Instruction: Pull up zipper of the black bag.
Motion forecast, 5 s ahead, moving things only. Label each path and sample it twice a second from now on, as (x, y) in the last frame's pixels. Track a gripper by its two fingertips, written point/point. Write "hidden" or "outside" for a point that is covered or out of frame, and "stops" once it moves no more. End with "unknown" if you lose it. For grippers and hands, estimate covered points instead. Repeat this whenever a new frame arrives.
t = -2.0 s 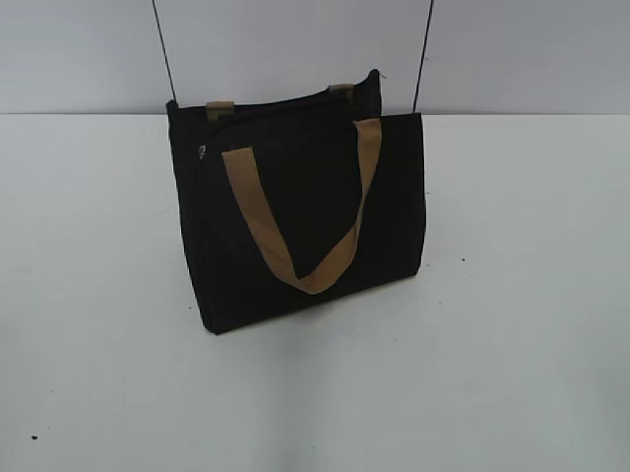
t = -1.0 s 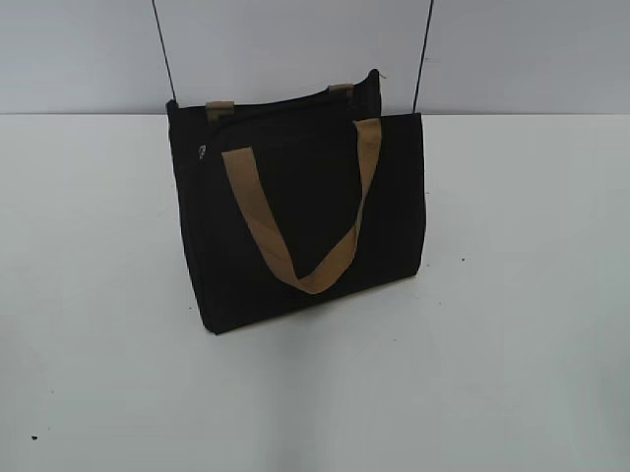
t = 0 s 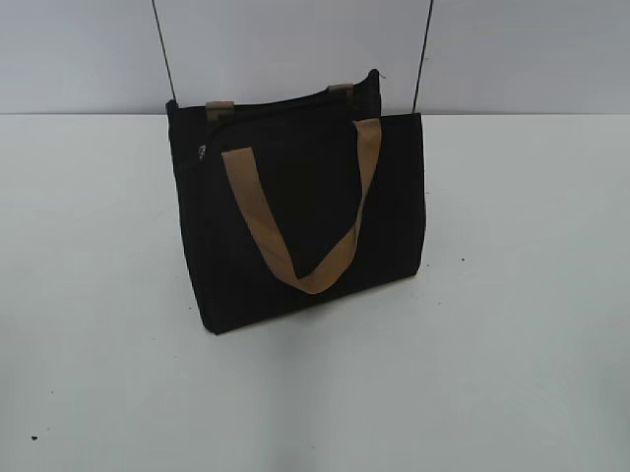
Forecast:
metal zipper pull with ring: (202, 152) (202, 152) (202, 152) (202, 152) (202, 152) (202, 152) (202, 151) (202, 147) (193, 140) (174, 127) (171, 122)
robot's left gripper: outside outside outside/(19, 161) (64, 182)/(95, 202) (128, 225)/(146, 256) (149, 212)/(165, 240) (190, 215)/(204, 244) (200, 204)/(215, 227) (211, 209)/(213, 211) (207, 182)/(208, 183) (208, 174)/(210, 176)
robot's right gripper: outside outside outside outside outside outside outside outside outside outside (571, 79)/(602, 64)

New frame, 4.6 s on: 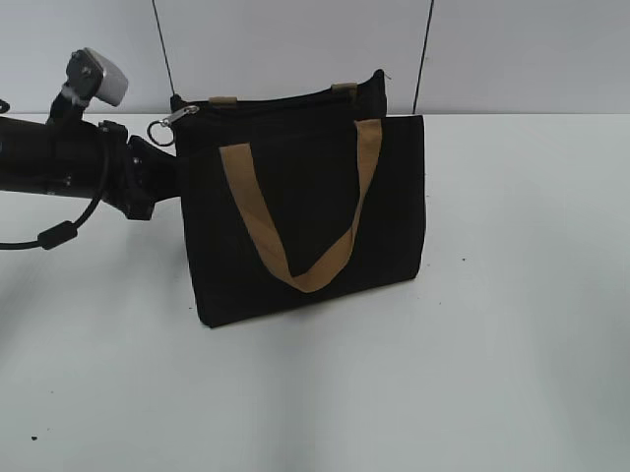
metal zipper pull with ring: (170, 125) (171, 120) (172, 117) (172, 117) (172, 117) (171, 116) (165, 114) (159, 112) hidden hidden hidden
robot's left gripper: (207, 178)/(208, 180) (209, 175)/(210, 177) (211, 176)/(212, 177) (211, 175)/(212, 177) (211, 175)/(212, 177) (205, 173)/(207, 174) (189, 164)/(191, 166) (189, 160)/(190, 161) (188, 165)/(189, 166) (188, 163)/(189, 165) (193, 171)/(194, 172)
robot's right gripper: outside (485, 61)/(513, 45) (271, 46)/(282, 15) (162, 86)/(167, 52) (142, 130)/(145, 97) (159, 135)/(159, 111) (161, 122)/(161, 115) (147, 114)/(148, 108) (162, 105)/(165, 101) (162, 95)/(167, 93) (163, 91)/(168, 89)

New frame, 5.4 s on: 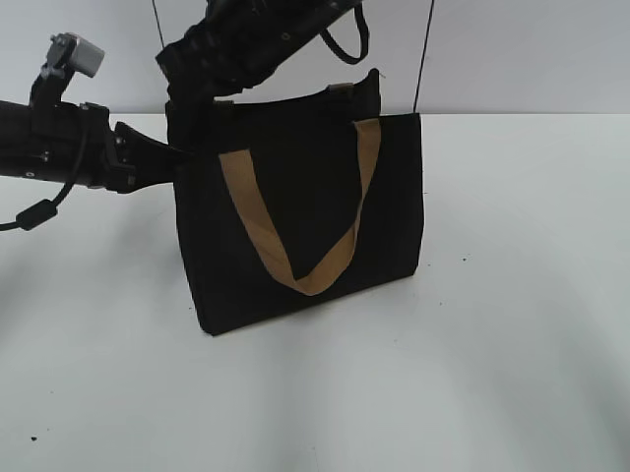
metal zipper pull with ring: hidden (175, 159) (189, 154) (179, 131) hidden hidden hidden hidden hidden hidden hidden
robot's left gripper: (195, 176)/(196, 177) (171, 232)/(171, 232) (168, 226)/(169, 227) (171, 198)/(172, 199) (170, 160)/(171, 161) (174, 159)/(175, 160) stops
robot's right gripper: (178, 90)/(183, 89) (217, 16)/(217, 16) (235, 4)/(235, 4) (222, 48)/(243, 40) (185, 62)/(204, 43) (164, 79)/(174, 53) (147, 114)/(146, 81) (154, 120)/(151, 88) (156, 135)/(153, 106) (152, 127)/(153, 106) (147, 115)/(149, 106)

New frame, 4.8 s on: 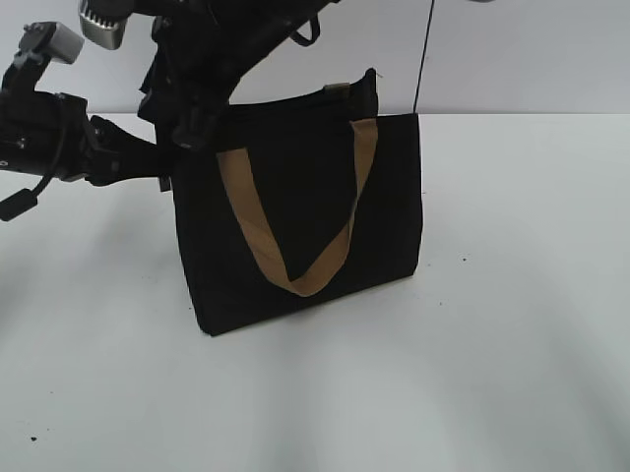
metal zipper pull with ring: hidden hidden hidden hidden hidden hidden hidden (189, 106) (193, 99) (221, 95) (268, 108)
robot's left gripper: (177, 159)/(177, 160) (177, 160)/(177, 160) (177, 159)/(178, 160) (177, 161)/(178, 161) (177, 163)/(178, 164) (178, 163)/(178, 163) (177, 164)/(178, 164) (177, 164)/(178, 165) (177, 167)/(177, 167) (162, 203)/(163, 203) (126, 191)/(126, 191)
robot's right gripper: (146, 120)/(149, 101) (147, 113)/(149, 106) (143, 108)/(145, 101) (141, 107)/(144, 101) (142, 108)/(145, 103) (141, 107)/(145, 101) (137, 106)/(143, 93) (137, 90)/(138, 89) (140, 57)/(140, 57) (216, 93)/(216, 93) (283, 103)/(283, 103)

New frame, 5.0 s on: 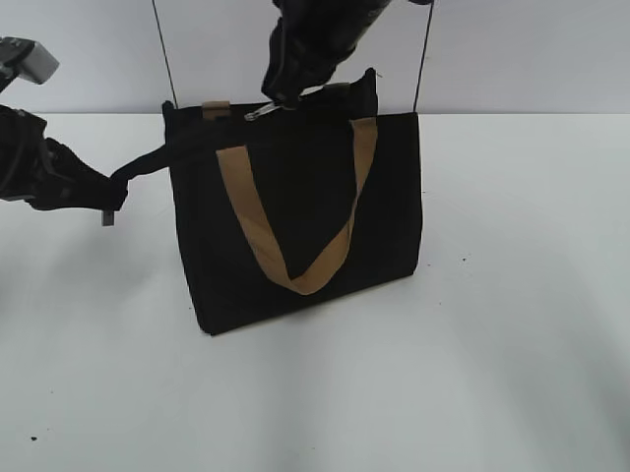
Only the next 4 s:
metal zipper pull with ring: (268, 108) (372, 97) (352, 108) stops
robot's left gripper: (126, 191)/(126, 191) (126, 191)/(127, 191) (104, 160)/(126, 172) outside outside outside stops
robot's right gripper: (283, 103)/(283, 103) (380, 99)/(380, 99) (326, 75)/(347, 48) (396, 54)/(423, 22) outside outside outside stops

